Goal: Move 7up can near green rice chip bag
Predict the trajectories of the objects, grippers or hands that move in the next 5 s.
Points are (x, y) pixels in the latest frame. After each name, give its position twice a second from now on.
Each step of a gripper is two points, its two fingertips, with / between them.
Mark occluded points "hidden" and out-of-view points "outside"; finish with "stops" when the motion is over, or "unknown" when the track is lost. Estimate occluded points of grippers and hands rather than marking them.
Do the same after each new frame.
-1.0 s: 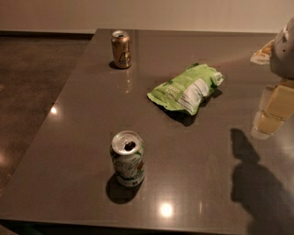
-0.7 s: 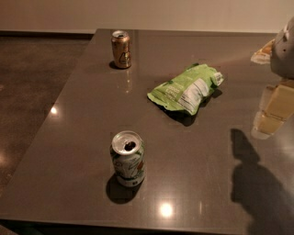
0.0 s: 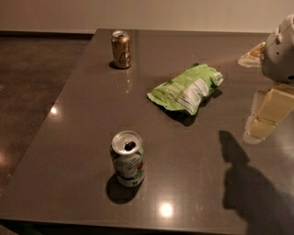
green and white 7up can: (128, 159) (128, 159) (128, 159) (128, 159) (128, 159) (128, 159) (128, 157) (135, 147) (157, 122) (168, 116) (175, 115)
robot gripper: (249, 140)/(239, 62) (225, 167)/(207, 79) (194, 187)/(178, 94) (162, 202)/(154, 106) (143, 206)/(140, 114) (127, 202)/(125, 128) (121, 183)/(120, 135) (127, 161)/(130, 125) (148, 132)/(155, 99) (159, 124)/(168, 95) (166, 123)/(175, 96)

